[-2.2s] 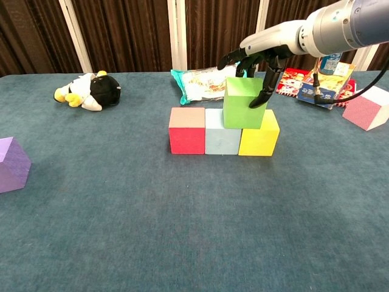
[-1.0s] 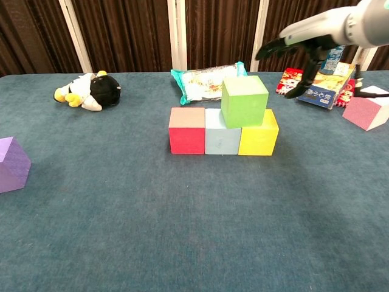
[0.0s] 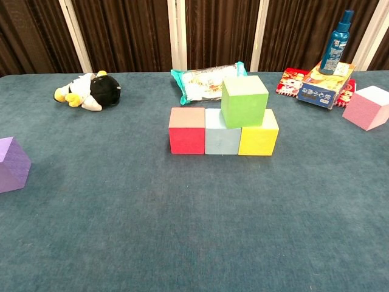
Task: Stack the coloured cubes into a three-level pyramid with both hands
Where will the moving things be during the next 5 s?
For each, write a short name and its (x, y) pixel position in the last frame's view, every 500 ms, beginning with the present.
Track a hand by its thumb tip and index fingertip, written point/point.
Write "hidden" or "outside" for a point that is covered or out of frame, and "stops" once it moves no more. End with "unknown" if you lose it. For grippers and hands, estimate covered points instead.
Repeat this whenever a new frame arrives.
purple cube: (6, 165) (6, 165) (6, 165) (6, 165) (6, 165) (12, 154) (49, 109) (120, 77) (170, 86) (189, 95) (196, 96)
left robot hand: outside outside outside outside outside outside (34, 118)/(51, 68) (108, 84)/(124, 40) (161, 91)/(175, 51) (181, 99)/(193, 60) (190, 101)/(201, 61)

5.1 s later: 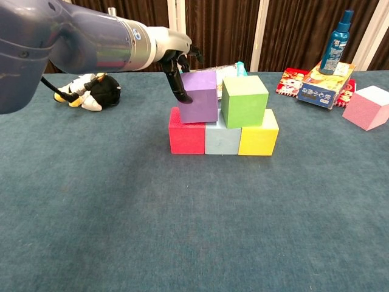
purple cube: (198, 97) (200, 99) (202, 100) stops
left robot hand: (191, 101)/(202, 61) (194, 102)/(206, 64) (197, 104)/(207, 66) (198, 107)/(208, 67) (196, 111)/(208, 70) (190, 98)/(204, 49) (178, 80)/(191, 22) (77, 58)/(61, 0) outside outside outside
right robot hand: outside outside outside outside outside outside outside outside outside (344, 153)/(330, 101) (323, 150)/(310, 99)

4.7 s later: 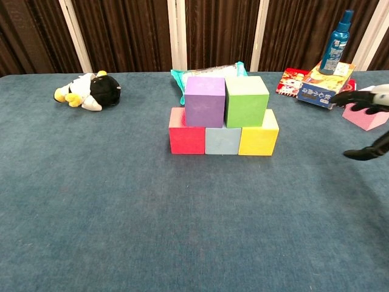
right robot hand: (344, 153)/(330, 101) (308, 148)/(297, 98) (292, 149)/(280, 97) (280, 149)/(269, 98) (276, 151)/(266, 99) (290, 144)/(279, 91) (326, 124)/(314, 71) outside (374, 95)/(384, 64) (356, 105)/(357, 79) (356, 101)/(359, 75)

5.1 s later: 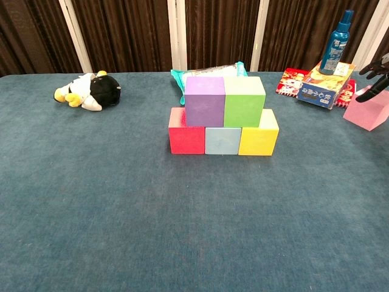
pink cube: (370, 108) (370, 108) (370, 108) (371, 98) (369, 62) (346, 18) (278, 0) (218, 27) (228, 52) (225, 52) (224, 53)
right robot hand: (357, 100)/(360, 74) (359, 102)/(362, 76) (369, 106)/(371, 80) (372, 97)/(377, 75) (375, 60)/(382, 39) (373, 17)/(374, 0) outside (230, 18)/(213, 0) (236, 51)/(209, 22) (233, 49)/(205, 22) (233, 50)/(204, 23)

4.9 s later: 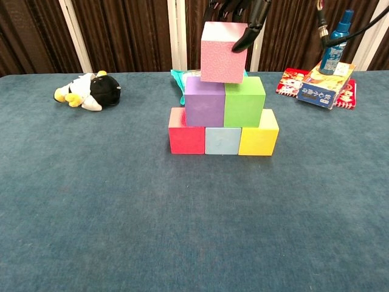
pink cube: (224, 52) (224, 54) (228, 58) (229, 61) (228, 64) (230, 67) (231, 66) stops
right robot hand: (233, 50)/(204, 23) (233, 50)/(203, 24) (238, 54)/(207, 30) (239, 58)/(207, 34) (237, 61)/(205, 39) (239, 63)/(206, 41) (241, 64)/(205, 37) (245, 65)/(209, 38) (248, 70)/(212, 39) (263, 59)/(222, 25) (284, 33)/(252, 4)

